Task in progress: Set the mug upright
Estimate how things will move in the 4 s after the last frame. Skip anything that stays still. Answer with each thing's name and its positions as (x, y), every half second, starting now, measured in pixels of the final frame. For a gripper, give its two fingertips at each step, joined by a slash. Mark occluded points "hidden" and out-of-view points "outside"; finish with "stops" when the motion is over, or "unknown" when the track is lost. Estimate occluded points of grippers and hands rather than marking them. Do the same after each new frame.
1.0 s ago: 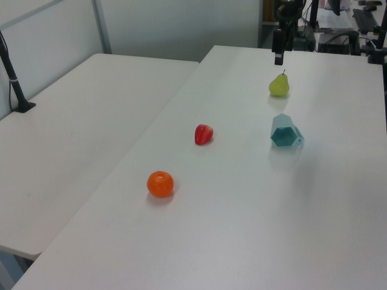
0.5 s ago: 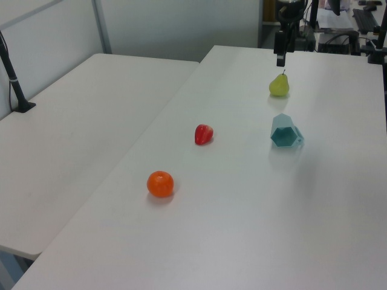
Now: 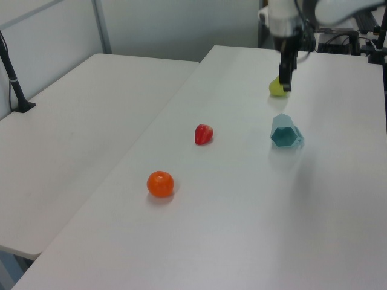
teal hexagonal mug: (285, 131) (285, 131) (285, 131) (284, 130) (281, 113) (280, 114) (266, 138) (264, 145) (264, 146)
gripper: (297, 70)/(292, 89) (296, 100)/(292, 126) (290, 115)/(288, 141) (289, 117)/(288, 128) (288, 106)/(288, 109) (286, 102)/(286, 104) (268, 129)/(269, 131) (267, 133)/(269, 138) (268, 107)/(270, 122)

